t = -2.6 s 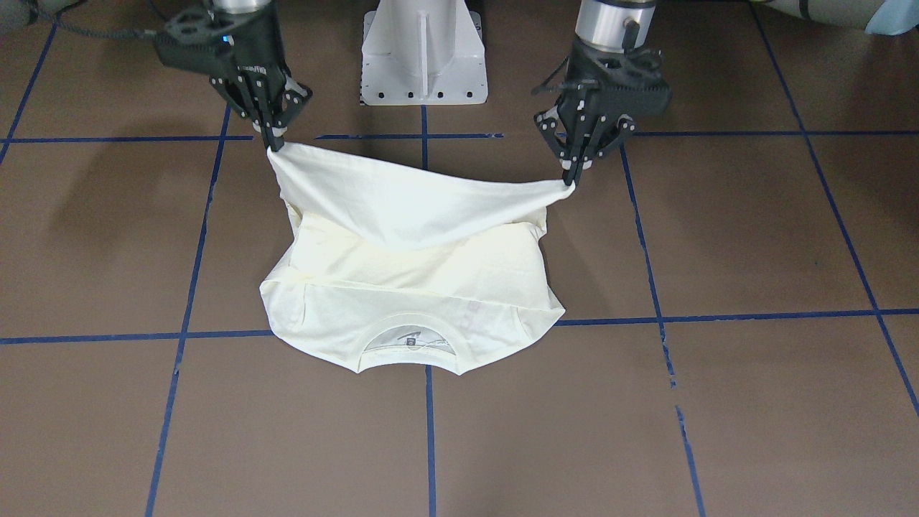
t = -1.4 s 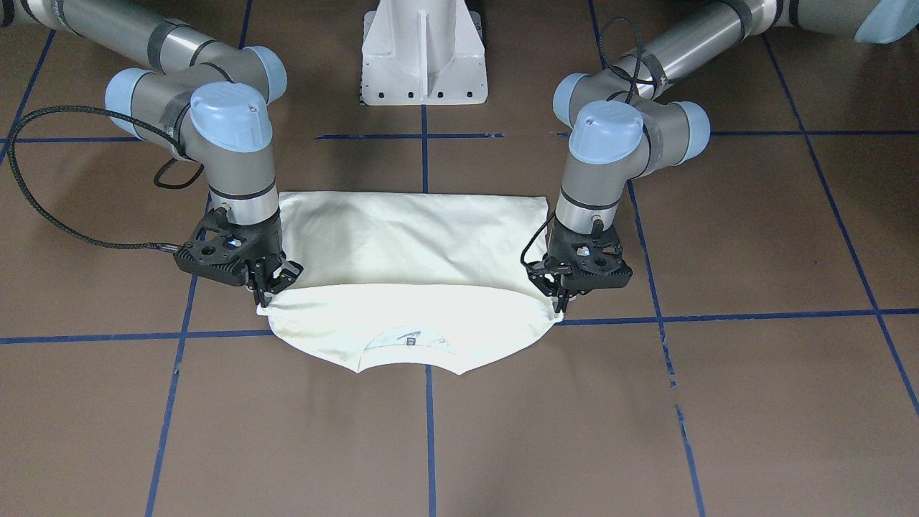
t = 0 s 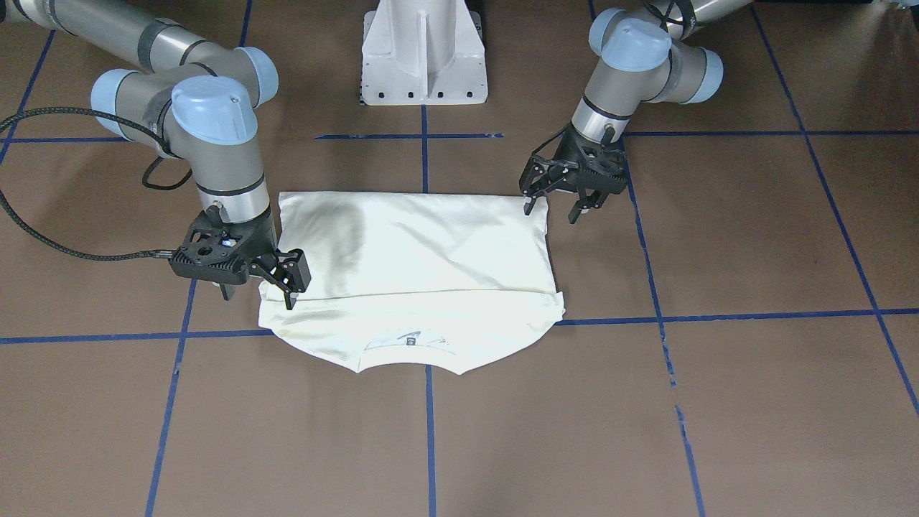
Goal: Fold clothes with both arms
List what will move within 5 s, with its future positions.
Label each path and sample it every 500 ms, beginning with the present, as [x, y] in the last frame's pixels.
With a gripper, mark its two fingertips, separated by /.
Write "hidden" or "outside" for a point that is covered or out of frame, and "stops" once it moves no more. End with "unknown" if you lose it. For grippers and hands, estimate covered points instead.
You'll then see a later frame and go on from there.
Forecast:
white T-shirt: [412, 277] [412, 277] [416, 279] [428, 283] [443, 293] [469, 325] [488, 349] stops
robot's left gripper: [570, 222]/[526, 213] [554, 210]/[522, 203] [536, 207]/[527, 205] [531, 204]/[530, 204] [592, 268]/[591, 268] [615, 412]/[615, 412] [614, 446]/[606, 445] [651, 410]/[596, 400] [657, 385]/[601, 371] stops
robot's right gripper: [290, 306]/[234, 297] [291, 306]/[235, 298] [290, 306]/[234, 298] [289, 306]/[233, 298] [290, 305]/[234, 297] [294, 304]/[238, 296] [307, 293]/[251, 286] [345, 287]/[292, 280] [401, 299]/[361, 291] [399, 301]/[371, 295] [397, 297]/[373, 293]

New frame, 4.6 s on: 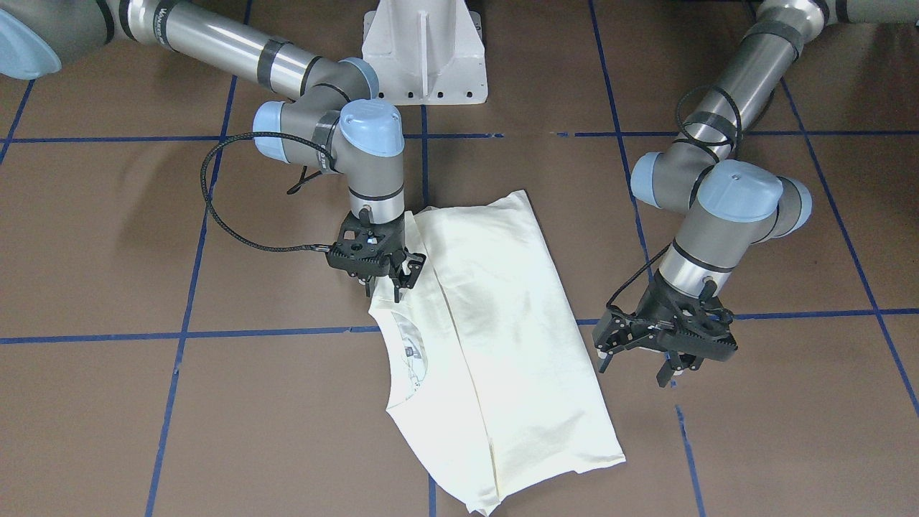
white T-shirt: [488, 349] [488, 349] [476, 343] [441, 327] [430, 319] [419, 311] [411, 304] stops
robot's right gripper: [398, 299]/[372, 294] [392, 297]/[378, 294] [377, 295]/[377, 294] [342, 261]/[342, 261] [324, 229]/[324, 229] [332, 220]/[325, 219] [373, 181]/[332, 186] [386, 160]/[347, 171] [385, 160]/[354, 170] [383, 159]/[357, 168] [376, 166]/[362, 171]

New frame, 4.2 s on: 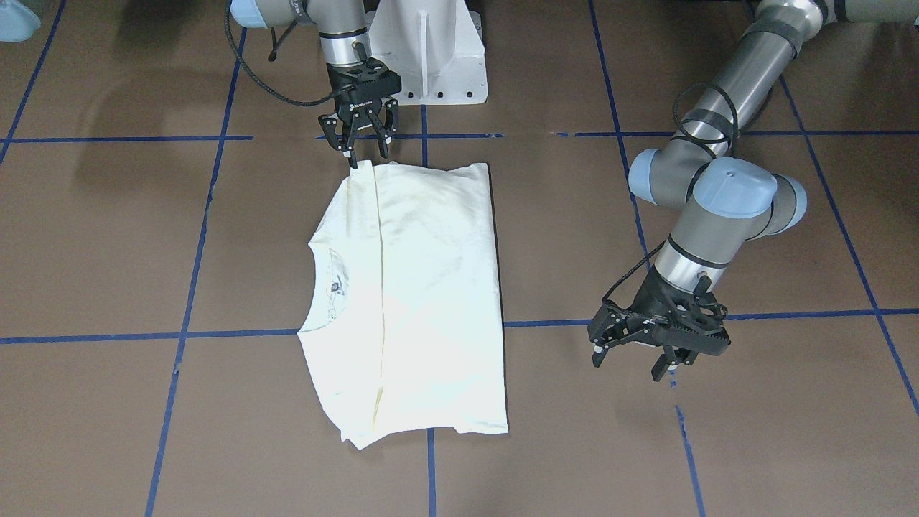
robot's left gripper: [651, 378]/[596, 364] [652, 378]/[597, 364] [651, 377]/[597, 364] [650, 377]/[596, 364] [650, 377]/[595, 363] [649, 375]/[595, 361] [637, 364]/[583, 350] [576, 275]/[531, 262] [527, 192]/[491, 184] [494, 172]/[468, 172] [487, 168]/[461, 169]
robot's right gripper: [384, 158]/[356, 168] [381, 162]/[358, 170] [371, 170]/[367, 171] [363, 176]/[362, 177] [330, 171]/[329, 171] [331, 160]/[329, 160] [358, 152]/[326, 155] [365, 148]/[322, 155] [359, 156]/[318, 161] stops

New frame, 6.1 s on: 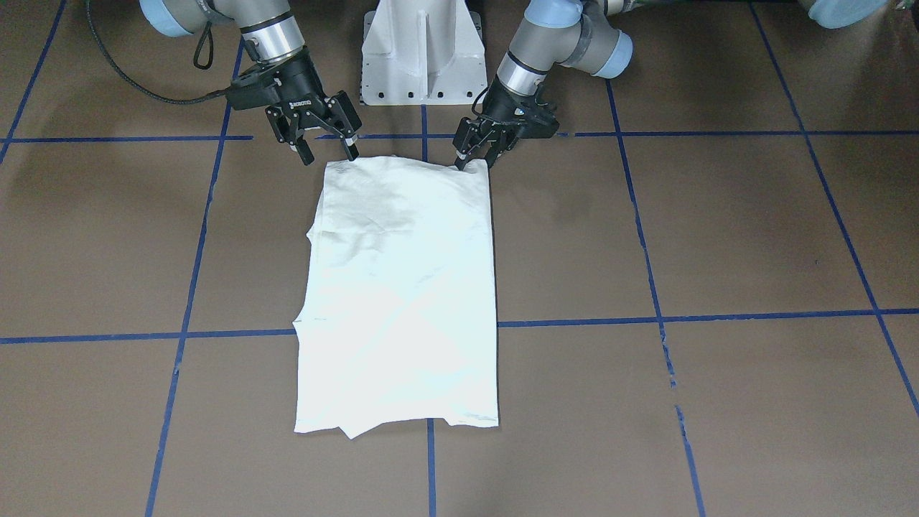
robot's left gripper: [485, 167]/[458, 168] [481, 169]/[459, 170] [479, 170]/[461, 171] [469, 171]/[468, 171] [468, 169]/[467, 169] [467, 168]/[466, 168] [466, 168]/[465, 168] stops
robot's right gripper: [354, 161]/[313, 164] [354, 161]/[313, 165] [353, 163]/[313, 166] [356, 162]/[320, 162] [366, 158]/[339, 149] [366, 169]/[336, 158] [363, 173]/[333, 161] [370, 175]/[342, 163] [370, 179]/[344, 168] [364, 180]/[359, 177] [363, 180]/[363, 180]

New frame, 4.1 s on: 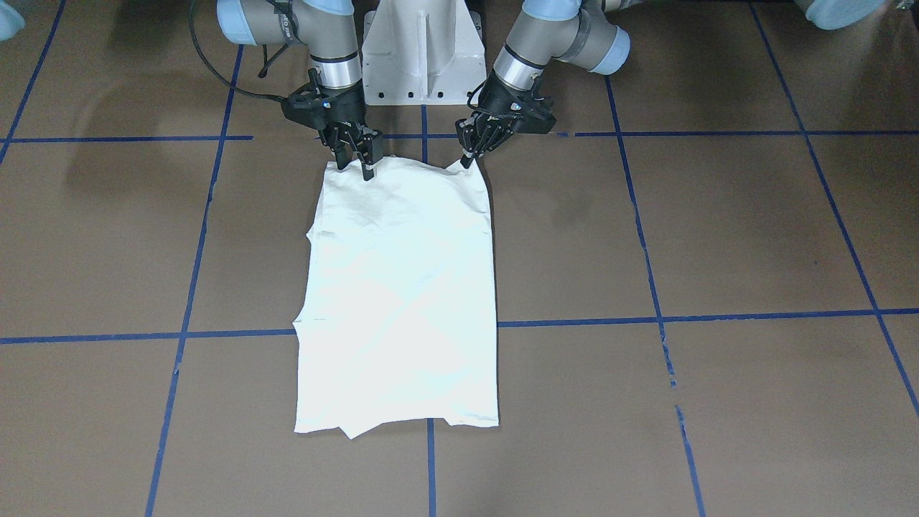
white T-shirt: [401, 294] [401, 296] [401, 297] [408, 267] [423, 211] [430, 204] [433, 224] [435, 242] stops
robot's left gripper: [465, 167]/[464, 167] [463, 166]/[462, 166] [459, 159]/[458, 159] [458, 94]/[457, 94] [471, 53]/[470, 53] [483, 114]/[482, 114] [502, 180]/[501, 180] [498, 222]/[497, 222] [498, 237]/[496, 237] [520, 236]/[486, 233] [539, 235]/[487, 228]
robot's right gripper: [370, 180]/[346, 170] [364, 180]/[359, 177] [364, 178]/[364, 178] [362, 133]/[361, 133] [360, 83]/[360, 83] [370, 145]/[369, 145] [380, 220]/[380, 220] [377, 258]/[377, 258] [370, 268]/[369, 267] [385, 274]/[355, 263] [417, 239]/[368, 234]

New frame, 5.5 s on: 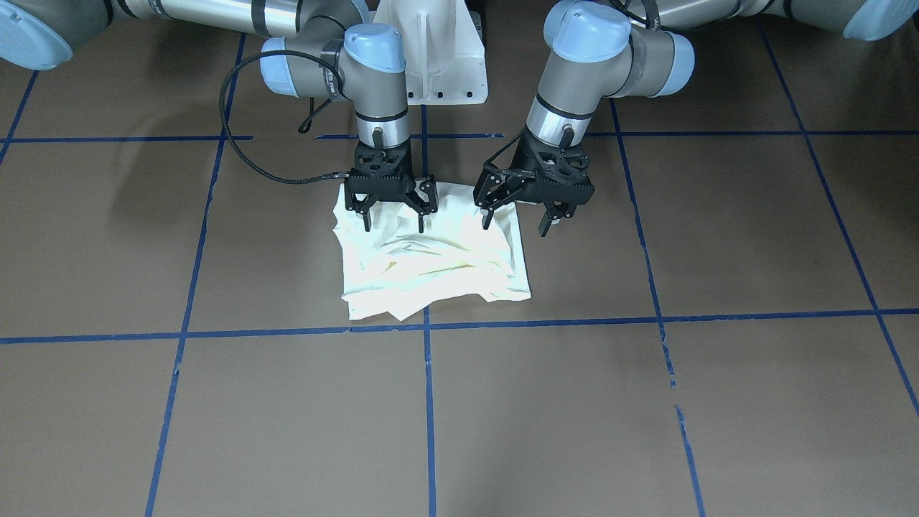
robot's left gripper: [539, 234]/[487, 227] [539, 234]/[487, 227] [538, 233]/[487, 226] [532, 231]/[486, 209] [522, 232]/[484, 197] [530, 235]/[500, 197] [509, 214]/[485, 172] [488, 205]/[469, 167] [487, 202]/[472, 174] [488, 186]/[487, 185] [495, 173]/[495, 172]
robot's right gripper: [417, 235]/[369, 234] [397, 287]/[347, 281] [370, 330]/[316, 322] [374, 330]/[319, 325] [373, 329]/[318, 324] [371, 329]/[316, 325] [368, 329]/[314, 324] stops

